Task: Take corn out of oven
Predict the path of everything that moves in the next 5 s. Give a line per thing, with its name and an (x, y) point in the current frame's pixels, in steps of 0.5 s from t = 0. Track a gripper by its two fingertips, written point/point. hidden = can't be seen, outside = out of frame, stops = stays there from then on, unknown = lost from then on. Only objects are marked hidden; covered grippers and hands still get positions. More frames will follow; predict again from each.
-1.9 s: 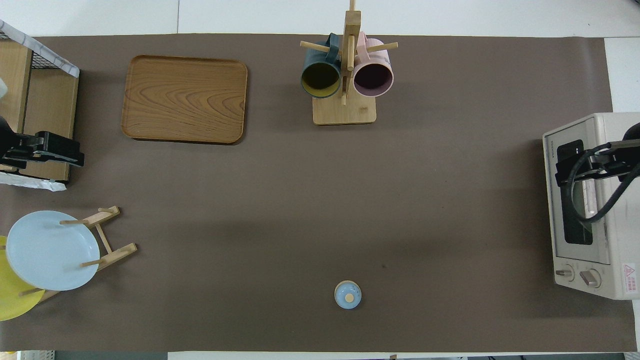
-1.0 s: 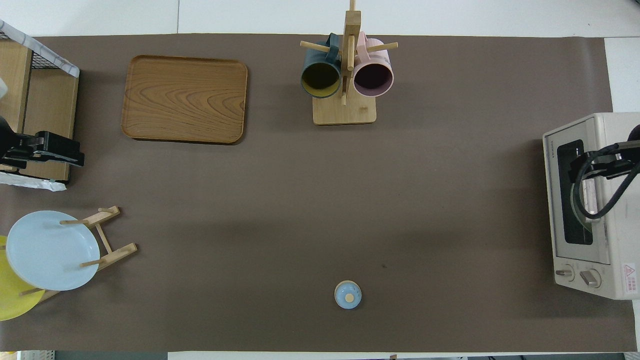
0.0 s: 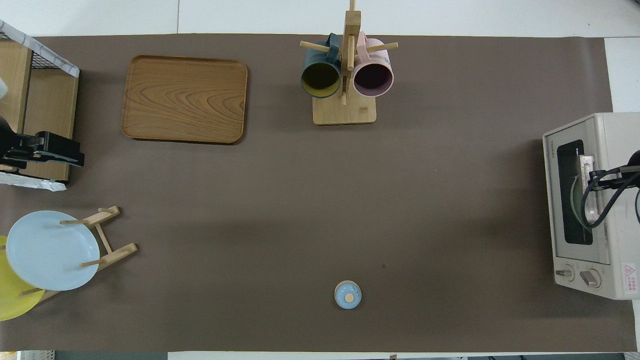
toaster oven door: (577, 191) (577, 191) (577, 191) (571, 191) (556, 192) (537, 194) (524, 195) (522, 195) stops
light green plate: (604, 199) (604, 199) (604, 199) (602, 199) (599, 199) hidden hidden hidden hidden hidden (567, 198)
robot's right gripper: (593, 185)/(593, 185) (594, 186)/(594, 186) (591, 188)/(591, 188) (580, 188)/(579, 188) (550, 188)/(549, 188) (506, 183)/(505, 183) (488, 185)/(488, 185) (481, 186)/(480, 186) (480, 186)/(480, 186) (468, 187)/(468, 187) (513, 189)/(507, 189)

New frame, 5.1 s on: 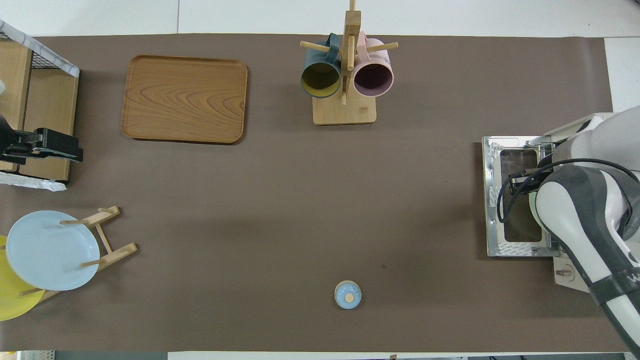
light green plate: (567, 198) (567, 198) (568, 198) (571, 199) (565, 198) hidden hidden (378, 200) (352, 196) (345, 200) (344, 202)
yellow corn cob: hidden hidden (569, 196) (572, 198) (574, 199) hidden hidden (392, 204) (365, 201) (354, 205) (352, 206)
robot's left gripper: (76, 153)/(21, 157) (76, 153)/(21, 157) (77, 154)/(23, 157) (79, 156)/(25, 159) (79, 156)/(25, 159) (79, 156)/(25, 159) (79, 155)/(25, 158) (79, 153)/(25, 156) (78, 149)/(24, 152) (80, 150)/(26, 152) (107, 154)/(55, 153)
robot's right gripper: (522, 190)/(513, 191) (532, 202)/(520, 202) (538, 204)/(525, 205) (538, 208)/(526, 209) (532, 209)/(529, 209) (497, 205)/(496, 205) (426, 208)/(425, 208) (350, 205)/(349, 205) (319, 199)/(318, 199) (312, 199)/(305, 199) (401, 182)/(387, 181)

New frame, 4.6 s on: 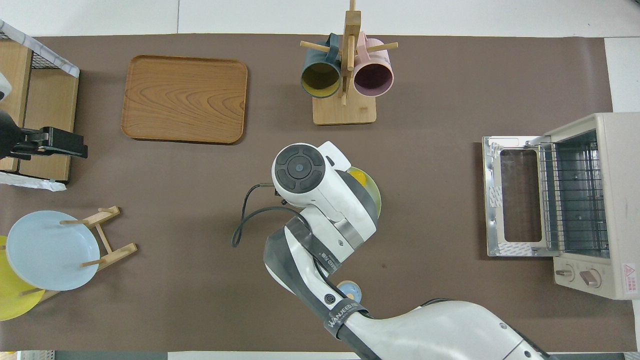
toaster oven door: (518, 196) (518, 196) (518, 196) (518, 196) (518, 196) (519, 196) (532, 194) (554, 192) (570, 191) (577, 191) (577, 191)
yellow corn cob: (353, 205) (352, 206) (352, 206) (351, 207) (352, 207) (354, 207) (356, 206) (349, 200) (332, 189) (233, 130) (189, 93)
robot's left gripper: (80, 150)/(27, 152) (118, 156)/(66, 153) (228, 174)/(184, 167) (319, 188)/(280, 182) (354, 194)/(319, 186) (367, 202)/(333, 194) (369, 209)/(335, 201) (363, 206)/(344, 202) (343, 185)/(323, 183) (236, 127)/(214, 127) (198, 90)/(179, 92)
robot's right gripper: (314, 196)/(305, 196) (412, 186)/(398, 185) (446, 202)/(446, 202) (458, 223)/(458, 223) (479, 230)/(479, 230) (482, 231)/(482, 231) (508, 226)/(507, 226) (553, 219)/(553, 219) (584, 219)/(583, 219) (601, 213)/(600, 213) (608, 199)/(601, 201)

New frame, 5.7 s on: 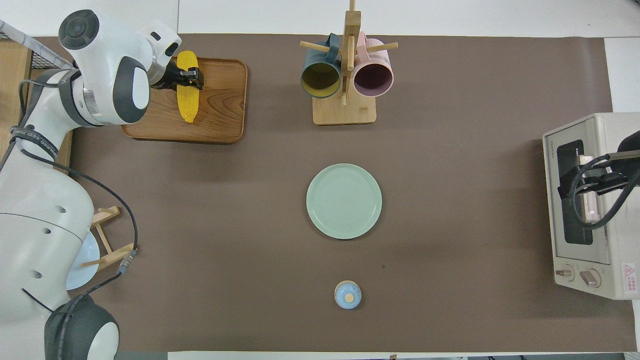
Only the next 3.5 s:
robot's left gripper: (198, 84)/(177, 86) (174, 70)/(138, 74) (122, 85)/(79, 91) (77, 135)/(24, 140) (57, 175)/(2, 184) (67, 163)/(13, 171) (73, 153)/(19, 160) (67, 155)/(12, 162)
robot's right gripper: (597, 189)/(563, 193) (615, 188)/(561, 194) (617, 187)/(563, 193) (624, 182)/(570, 187) (632, 182)/(577, 185) stops

